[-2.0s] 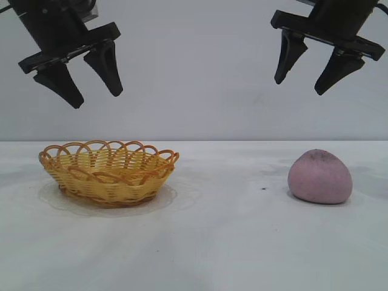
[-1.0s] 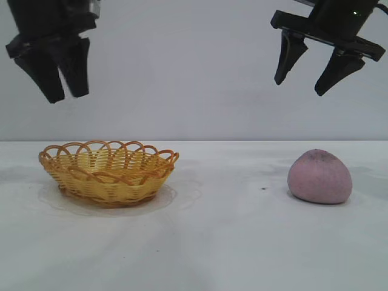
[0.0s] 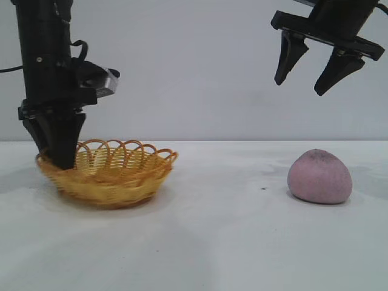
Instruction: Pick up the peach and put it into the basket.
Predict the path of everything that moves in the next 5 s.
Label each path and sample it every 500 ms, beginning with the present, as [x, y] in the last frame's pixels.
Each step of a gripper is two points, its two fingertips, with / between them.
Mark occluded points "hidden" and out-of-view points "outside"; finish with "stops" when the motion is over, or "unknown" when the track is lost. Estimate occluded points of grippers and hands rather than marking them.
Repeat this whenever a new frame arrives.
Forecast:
yellow wicker basket: [107, 174] [117, 167] [175, 123] [187, 119] [181, 95] [186, 143] [191, 171] [191, 175] stops
left gripper: [53, 164]/[65, 168] [60, 155]/[69, 156] [108, 117]/[117, 110] [117, 111]/[125, 103] [111, 97]/[118, 86] [116, 150]/[123, 136] [120, 174]/[131, 159] [94, 181]/[151, 145] [31, 131]/[91, 121] [0, 122]/[27, 121] outside

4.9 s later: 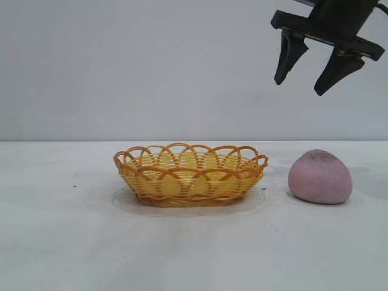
pink peach: [319, 177] [319, 177] [319, 177] [319, 177] [319, 177] [319, 177] [319, 177] [319, 177] [319, 177] [322, 172] [283, 115]
right gripper: [278, 84]/[319, 95] [278, 84]/[319, 95] [278, 84]/[319, 95] [280, 82]/[321, 92] [289, 78]/[329, 84] [300, 77]/[339, 80] [314, 86]/[354, 91] [324, 90]/[353, 96] [324, 136]/[351, 140] [330, 154]/[347, 153] [288, 104]/[302, 100]

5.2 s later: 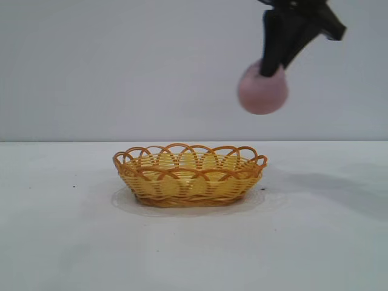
pink peach: [263, 87] [196, 149] [188, 165] stops
right gripper: [266, 76]/[279, 72] [201, 142]/[213, 139] [183, 147]/[209, 151] [210, 127]/[249, 134] [275, 108]/[315, 118] [336, 112]/[376, 118] [372, 108]/[387, 113] [381, 62]/[387, 67] outside outside outside

